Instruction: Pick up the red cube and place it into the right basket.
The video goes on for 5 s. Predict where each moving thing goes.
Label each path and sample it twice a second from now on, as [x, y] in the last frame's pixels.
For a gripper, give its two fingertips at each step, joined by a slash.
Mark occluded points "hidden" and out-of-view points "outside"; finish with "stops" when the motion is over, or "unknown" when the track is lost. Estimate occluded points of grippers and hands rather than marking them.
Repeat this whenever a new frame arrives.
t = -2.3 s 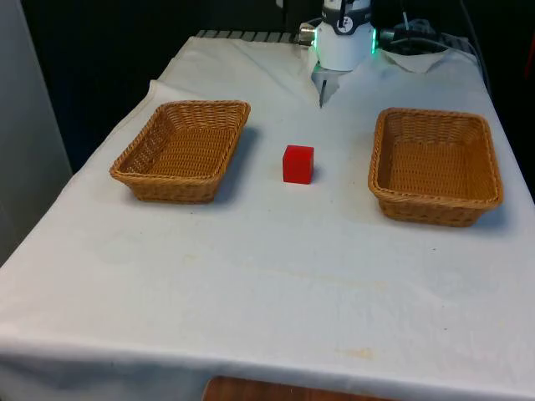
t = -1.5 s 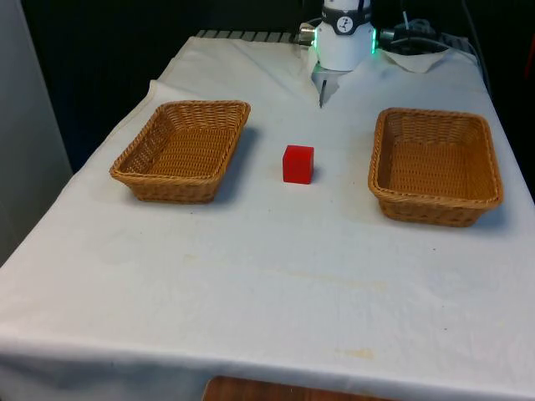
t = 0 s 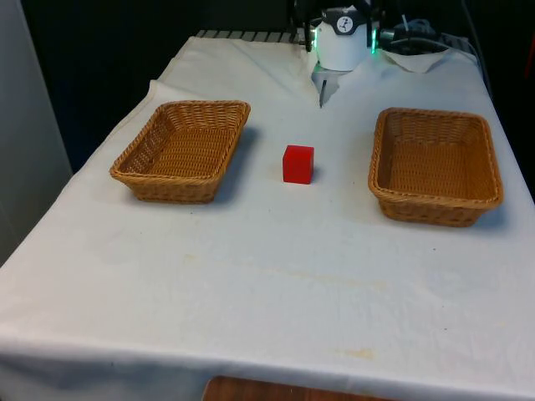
black two-finger gripper: [308, 52]/[369, 48] [321, 73]/[381, 67] [322, 94]/[381, 87] [305, 108]/[363, 103] [291, 120]/[347, 118] [278, 130]/[332, 131] [266, 138]/[319, 140] [269, 146]/[322, 149] [272, 154]/[324, 158] [271, 158]/[322, 163] [272, 163]/[318, 168]

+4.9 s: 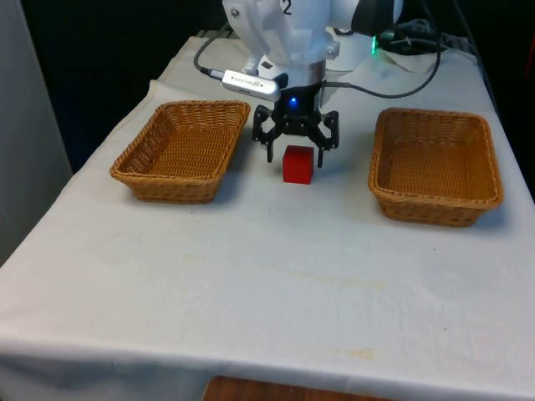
red cube: [298, 165] [294, 164] [293, 149] [293, 122] [293, 102] [280, 96] [255, 95] [226, 98] [196, 105] [187, 115] [182, 127]
black two-finger gripper: [270, 162]/[319, 167] [278, 168]/[310, 171] [278, 153]/[310, 155] [278, 126]/[311, 128] [276, 107]/[311, 108] [263, 102]/[298, 101] [238, 100]/[273, 99] [210, 102]/[244, 103] [181, 107]/[213, 112] [171, 117]/[203, 123] [166, 128]/[198, 135]

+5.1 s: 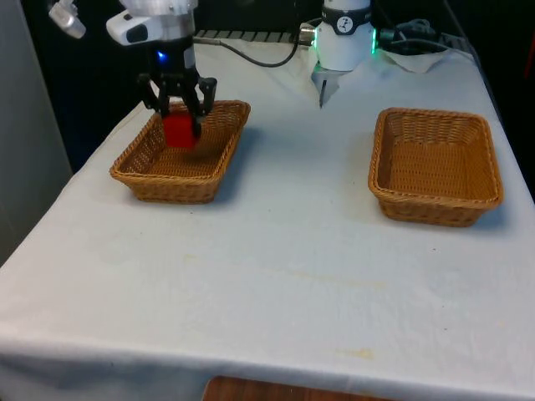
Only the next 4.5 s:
red cube: [181, 129] [182, 137] [183, 145] stops
black two-finger gripper: [166, 130]/[197, 137] [163, 135]/[201, 141] [161, 140]/[206, 145] [158, 133]/[206, 138] [161, 117]/[210, 119] [174, 97]/[226, 96] [194, 81]/[249, 79] [222, 70]/[280, 66] [250, 64]/[310, 59] [278, 59]/[340, 52]

